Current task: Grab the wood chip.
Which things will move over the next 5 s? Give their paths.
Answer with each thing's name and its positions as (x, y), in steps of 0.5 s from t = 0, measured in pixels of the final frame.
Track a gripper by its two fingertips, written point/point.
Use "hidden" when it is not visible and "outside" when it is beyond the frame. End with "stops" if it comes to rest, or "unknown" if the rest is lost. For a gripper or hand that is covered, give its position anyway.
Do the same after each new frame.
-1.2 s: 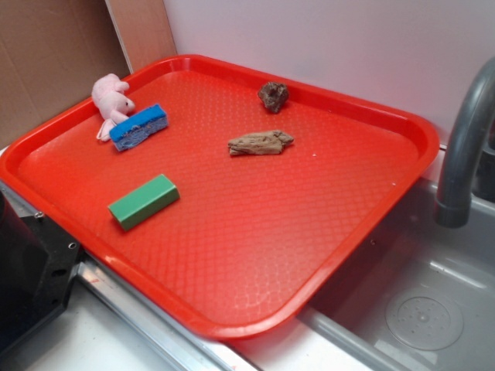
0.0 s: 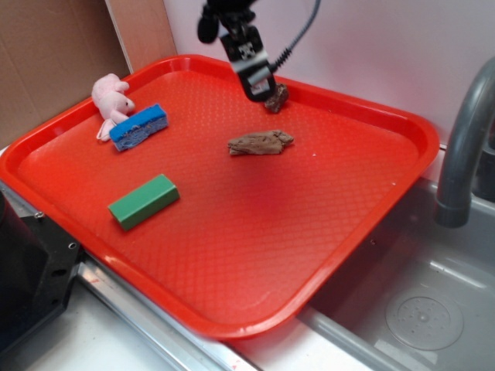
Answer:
green rectangular block: (144, 202) (144, 202) (144, 202) (144, 202) (144, 202) (144, 202) (144, 202) (144, 202) (136, 204) (121, 208) (121, 208)
robot's right gripper: (247, 60)/(264, 87) (250, 134)/(260, 163) (263, 138)/(269, 172) (246, 134)/(255, 153) (190, 26)/(201, 35) (221, 71)/(239, 100) (237, 126)/(257, 164) (228, 174)/(249, 213) (171, 180)/(198, 224) (162, 169)/(185, 208) (221, 144)/(241, 178)

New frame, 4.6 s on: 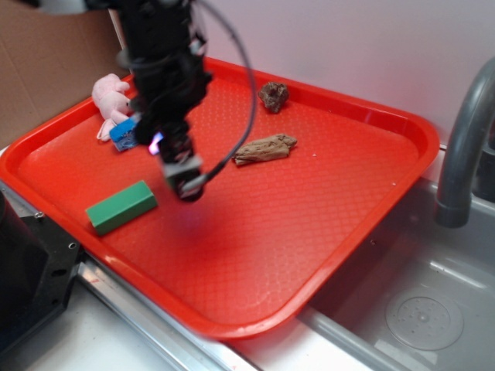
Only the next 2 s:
light brown wood chip: (264, 149) (264, 149) (278, 151) (214, 114) (149, 77)
robot's right gripper: (172, 157)/(195, 193) (235, 149)/(253, 183) (264, 160)/(278, 194) (248, 155)/(258, 172) (165, 107)/(179, 119)

